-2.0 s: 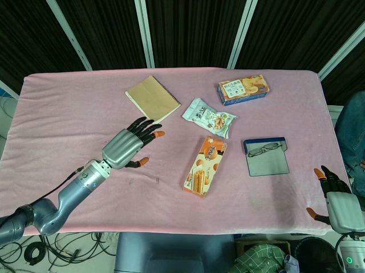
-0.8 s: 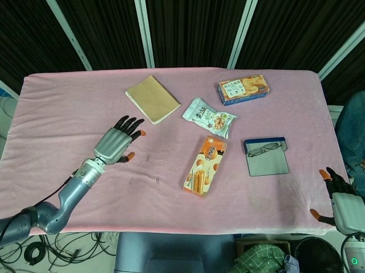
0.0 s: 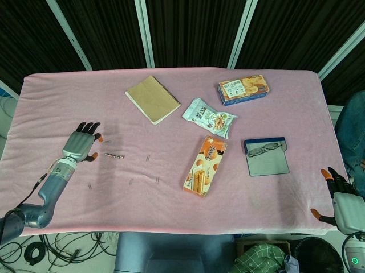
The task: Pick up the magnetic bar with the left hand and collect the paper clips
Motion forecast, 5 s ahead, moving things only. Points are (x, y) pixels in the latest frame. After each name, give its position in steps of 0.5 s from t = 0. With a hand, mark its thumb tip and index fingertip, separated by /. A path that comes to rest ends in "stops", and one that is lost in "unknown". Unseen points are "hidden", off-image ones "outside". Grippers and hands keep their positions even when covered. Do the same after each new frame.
left robot hand: (97, 154)/(101, 142) (94, 156)/(98, 146) (99, 156)/(102, 149) (102, 157)/(104, 151) stops

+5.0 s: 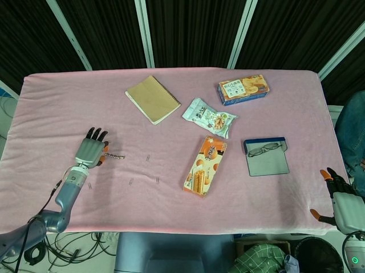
beaded metal magnetic bar: (115, 156) (115, 156) (115, 156) (115, 156) (115, 156) (114, 155) (114, 153) (112, 150) (110, 147) (106, 142) (102, 138)
left robot hand: (104, 156)/(105, 152) (104, 156)/(105, 152) (105, 155)/(106, 152) (106, 155)/(107, 152) (106, 155)/(107, 152) (105, 153)/(106, 151) (104, 150)/(106, 148) (103, 147)/(104, 145) (103, 145)/(103, 142) (101, 141)/(102, 139) (97, 137)/(99, 135)

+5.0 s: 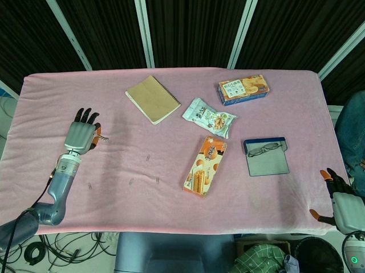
beaded metal magnetic bar: (102, 138) (101, 140) (102, 141) (99, 146) (92, 161) (92, 172) (90, 179) (85, 184) (83, 185) (86, 184) (102, 179)
metal paper clip: (106, 140) (104, 143) (106, 143) (103, 148) (96, 163) (96, 175) (94, 181) (89, 186) (87, 187) (89, 186) (106, 181)
metal paper clip: (90, 186) (90, 186) (90, 186) (90, 186) (90, 186) (90, 186) (90, 186) (90, 186) (89, 187) (92, 186) (108, 180)
left robot hand: (98, 137)/(99, 135) (96, 139)/(97, 137) (98, 140)/(99, 138) (94, 145)/(95, 142) (87, 160)/(88, 157) (86, 171)/(87, 169) (85, 178)/(86, 176) (80, 183)/(81, 181) (77, 184)/(78, 182) (81, 184)/(82, 181) (97, 178)/(99, 175)

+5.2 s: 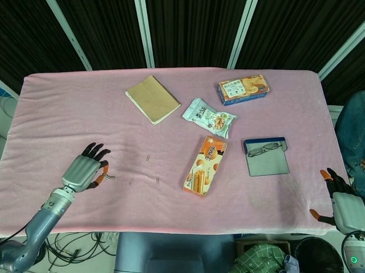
beaded metal magnetic bar: (108, 176) (121, 181) (125, 181) (127, 180) (129, 172) (136, 159) (142, 157) (144, 157) (148, 158) (155, 166) (159, 176)
metal paper clip: (112, 179) (124, 183) (128, 184) (130, 182) (131, 174) (138, 161) (145, 159) (146, 159) (150, 159) (157, 168) (161, 178)
metal paper clip: (114, 178) (125, 183) (129, 183) (130, 181) (133, 174) (140, 161) (146, 158) (147, 159) (151, 159) (158, 168) (162, 178)
metal paper clip: (131, 181) (131, 181) (131, 182) (131, 181) (133, 174) (140, 161) (146, 158) (147, 158) (151, 159) (158, 168) (162, 177)
metal paper clip: (148, 158) (148, 158) (148, 158) (148, 158) (148, 158) (148, 158) (148, 158) (148, 158) (151, 159) (158, 168) (162, 178)
left robot hand: (103, 175)/(105, 173) (117, 180)/(119, 177) (121, 180)/(123, 177) (123, 178)/(124, 176) (125, 171)/(126, 169) (132, 157)/(133, 155) (139, 155)/(141, 153) (141, 155)/(143, 153) (145, 156)/(147, 154) (152, 165)/(154, 163) (156, 174)/(158, 172)

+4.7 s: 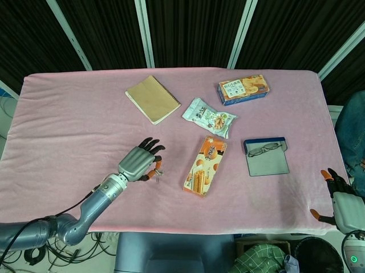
beaded metal magnetic bar: (158, 172) (159, 178) (157, 178) (157, 176) (152, 173) (147, 171) (142, 170) (135, 171) (129, 172) stops
metal paper clip: (160, 173) (161, 181) (160, 180) (160, 177) (154, 175) (149, 173) (146, 173) (141, 174) (137, 175) stops
metal paper clip: (161, 173) (162, 181) (161, 180) (160, 177) (155, 174) (150, 173) (147, 172) (143, 173) (139, 175) stops
metal paper clip: (161, 173) (162, 180) (161, 180) (161, 177) (155, 174) (151, 173) (148, 172) (143, 173) (139, 175) stops
metal paper clip: (161, 173) (162, 181) (161, 180) (161, 177) (155, 175) (151, 173) (148, 173) (144, 174) (140, 176) stops
metal paper clip: (157, 180) (158, 181) (158, 180) (158, 178) (153, 175) (148, 174) (146, 174) (142, 175) (138, 176) stops
left robot hand: (155, 171)/(157, 168) (156, 176)/(158, 174) (154, 176)/(156, 174) (154, 173)/(155, 171) (149, 171)/(150, 169) (145, 169)/(146, 167) (138, 168)/(139, 166) (126, 169)/(131, 159) (103, 169)/(112, 143) (66, 175)/(68, 143) (40, 191)/(38, 158)

